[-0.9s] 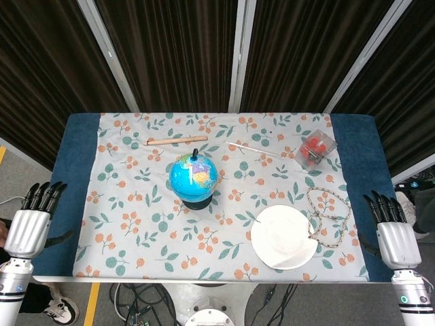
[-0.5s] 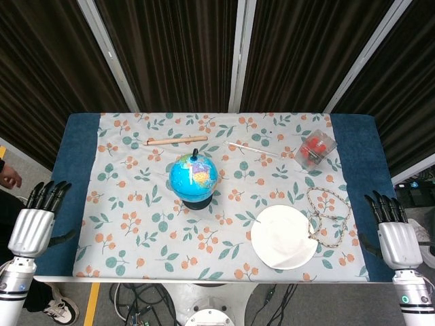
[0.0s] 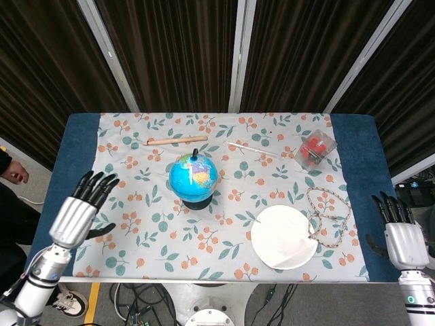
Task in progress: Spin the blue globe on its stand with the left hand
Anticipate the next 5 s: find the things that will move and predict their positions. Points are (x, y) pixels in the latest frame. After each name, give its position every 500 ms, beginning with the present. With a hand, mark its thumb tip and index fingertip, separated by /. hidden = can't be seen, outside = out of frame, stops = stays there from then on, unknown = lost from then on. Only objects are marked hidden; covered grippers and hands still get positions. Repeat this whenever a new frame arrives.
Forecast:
left robot hand: (115, 224)/(119, 179) (166, 226)/(187, 189) (181, 225)/(207, 191) (176, 224)/(201, 189) (164, 220)/(185, 184) (156, 217)/(174, 178) (172, 221)/(194, 184) (184, 225)/(209, 190) (181, 224)/(205, 189) (172, 221)/(194, 184) (161, 216)/(179, 178)

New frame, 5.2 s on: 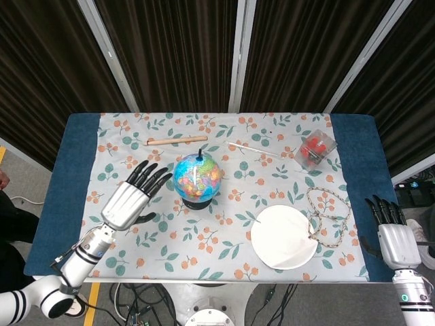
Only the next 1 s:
left robot hand: (156, 214)/(172, 175) (179, 223)/(202, 187) (179, 222)/(200, 186)

